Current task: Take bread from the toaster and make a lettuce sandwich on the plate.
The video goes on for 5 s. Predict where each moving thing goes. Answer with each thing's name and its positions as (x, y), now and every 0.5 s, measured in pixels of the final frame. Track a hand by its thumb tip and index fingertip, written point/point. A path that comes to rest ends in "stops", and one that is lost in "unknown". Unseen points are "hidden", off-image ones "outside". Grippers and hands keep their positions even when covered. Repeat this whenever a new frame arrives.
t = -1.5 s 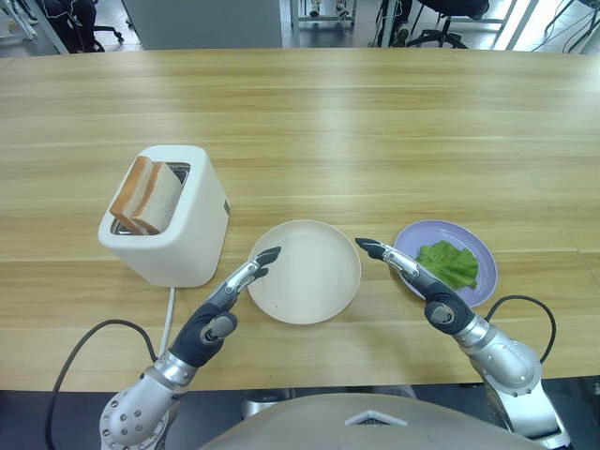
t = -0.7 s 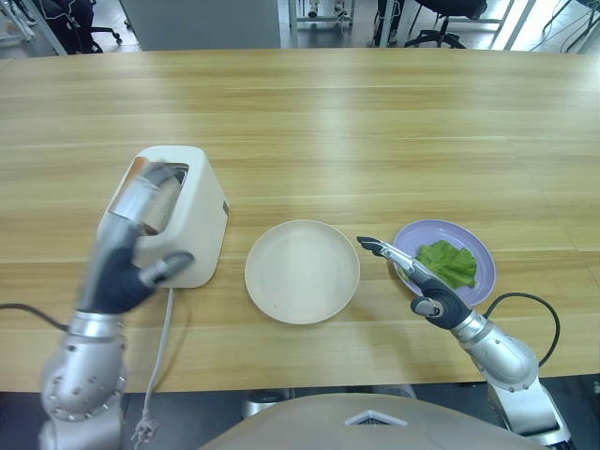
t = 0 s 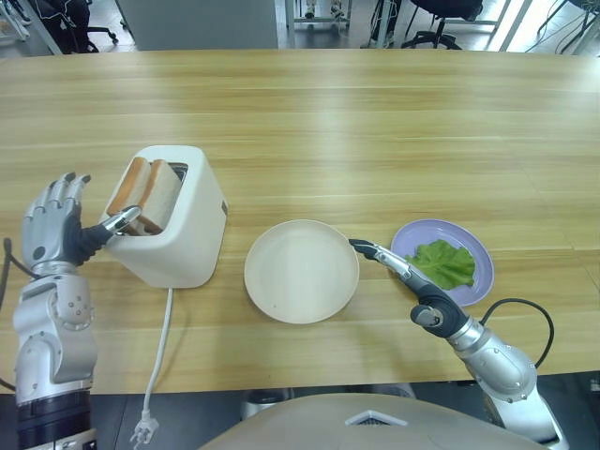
white bread slice: (134, 195) (137, 193) (140, 192) (128, 159) (106, 105) (243, 154) (308, 251) (306, 268) (306, 273) stops
white bread slice: (158, 199) (162, 198) (165, 196) (164, 195) (160, 194) (156, 195) (152, 196) (152, 196) (151, 197) (147, 198) (145, 199)
green lettuce leaf: (442, 265) (442, 265) (442, 265) (442, 265) (442, 265) (442, 264) (440, 262) (440, 262) (440, 262) (438, 260) (441, 250)
purple plate: (445, 263) (445, 263) (445, 263) (445, 263) (445, 263) (446, 262) (446, 259) (446, 259) (446, 259) (444, 257) (446, 244)
left robot hand: (140, 209)/(90, 177) (141, 204)/(104, 182) (142, 200)/(117, 187) (113, 160)/(92, 151) (64, 98)/(40, 88) (206, 134)/(192, 118) (292, 226)/(284, 213) (291, 245)/(283, 234) (298, 255)/(284, 228) (292, 257)/(272, 198) (281, 269)/(255, 191)
right robot hand: (415, 315)/(349, 241) (414, 317)/(346, 241) (413, 318)/(343, 241) (412, 318)/(342, 240) (410, 318)/(341, 238) (427, 310)/(364, 222) (431, 325)/(382, 227) (429, 324)/(388, 237) (437, 291)/(423, 225) (441, 284)/(435, 231) (446, 267)/(440, 238)

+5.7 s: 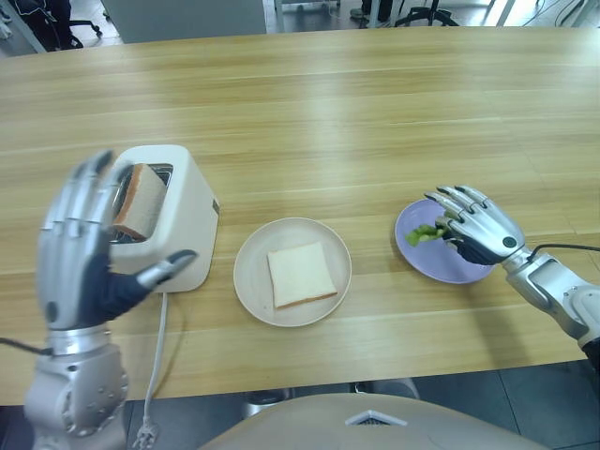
white bread slice: (141, 202) (141, 202) (141, 199) (142, 191) (143, 182) (143, 172) (258, 182) (305, 250) (303, 268) (297, 270) (296, 263)
green lettuce leaf: (437, 233) (353, 239) (285, 256) (278, 264) (285, 270) (292, 276) (292, 276) (292, 276) (292, 276) (291, 274) (289, 264)
left robot hand: (197, 254)/(132, 164) (168, 241)/(109, 194) (170, 218)/(117, 186) (161, 202)/(118, 177) (150, 189)/(117, 170) (140, 175)/(116, 162) (235, 187)/(216, 163) (290, 241)/(280, 224) (292, 253)/(286, 238) (287, 251)/(281, 236) (287, 246)/(275, 224)
right robot hand: (447, 242)/(437, 226) (366, 248)/(353, 230) (298, 257)/(284, 242) (291, 275)/(274, 248) (297, 296)/(277, 253) (303, 316)/(280, 259) (368, 287)/(352, 203) (379, 364)/(338, 264) (353, 384)/(309, 295) (327, 378)/(289, 306) (318, 358)/(290, 298)

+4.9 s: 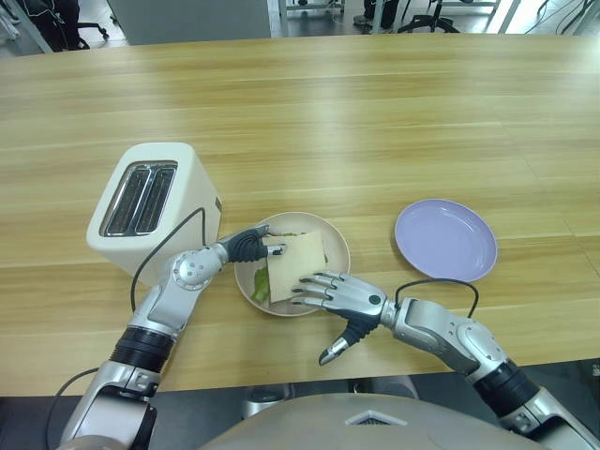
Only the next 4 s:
white bread slice: (300, 267) (299, 252) (302, 246) (304, 243) (304, 243) (305, 228) (306, 199) (307, 193) (307, 193)
white bread slice: (296, 266) (296, 251) (298, 247) (301, 242) (301, 242) (302, 228) (303, 197) (305, 190) (305, 190)
green lettuce leaf: (290, 267) (289, 251) (292, 246) (295, 243) (295, 243) (297, 229) (299, 197) (300, 191) (300, 191)
beige plate: (292, 263) (293, 249) (297, 244) (299, 241) (299, 241) (302, 226) (305, 196) (306, 190) (306, 190)
left robot hand: (285, 248)/(271, 230) (297, 237)/(291, 201) (278, 248)/(277, 203) (255, 295)/(264, 277) (276, 346)/(284, 326) (284, 293)/(292, 277) (280, 258)/(286, 242) (272, 281)/(288, 252) (222, 329)/(283, 250)
right robot hand: (320, 362)/(291, 301) (312, 340)/(289, 286) (327, 321)/(310, 286) (354, 297)/(344, 290) (349, 352)/(337, 337) (320, 309)/(311, 296) (319, 259)/(310, 246) (356, 266)/(333, 244) (462, 285)/(382, 223)

